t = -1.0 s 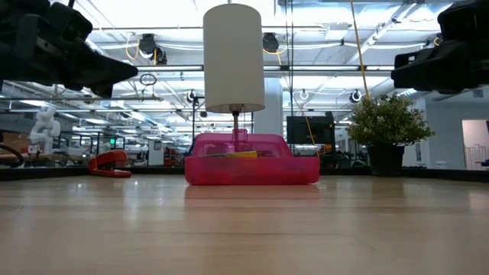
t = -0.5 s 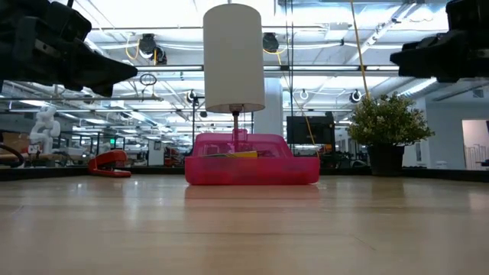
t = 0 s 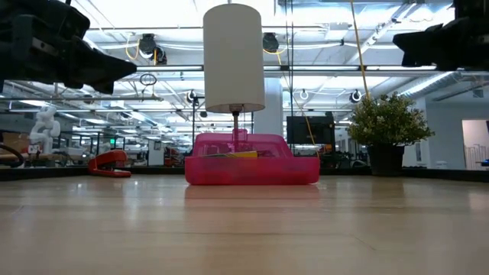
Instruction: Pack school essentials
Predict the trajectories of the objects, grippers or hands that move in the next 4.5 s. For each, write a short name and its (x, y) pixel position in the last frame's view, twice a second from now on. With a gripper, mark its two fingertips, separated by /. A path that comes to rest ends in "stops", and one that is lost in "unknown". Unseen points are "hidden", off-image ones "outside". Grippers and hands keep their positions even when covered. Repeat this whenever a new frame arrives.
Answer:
robot's left gripper: (135, 66)/(133, 64) (131, 63)/(129, 62) (131, 63)/(129, 62) (133, 66)/(131, 64) (120, 74)/(120, 74) stops
robot's right gripper: (398, 49)/(398, 49) (388, 65)/(388, 65) (388, 72)/(388, 72) stops

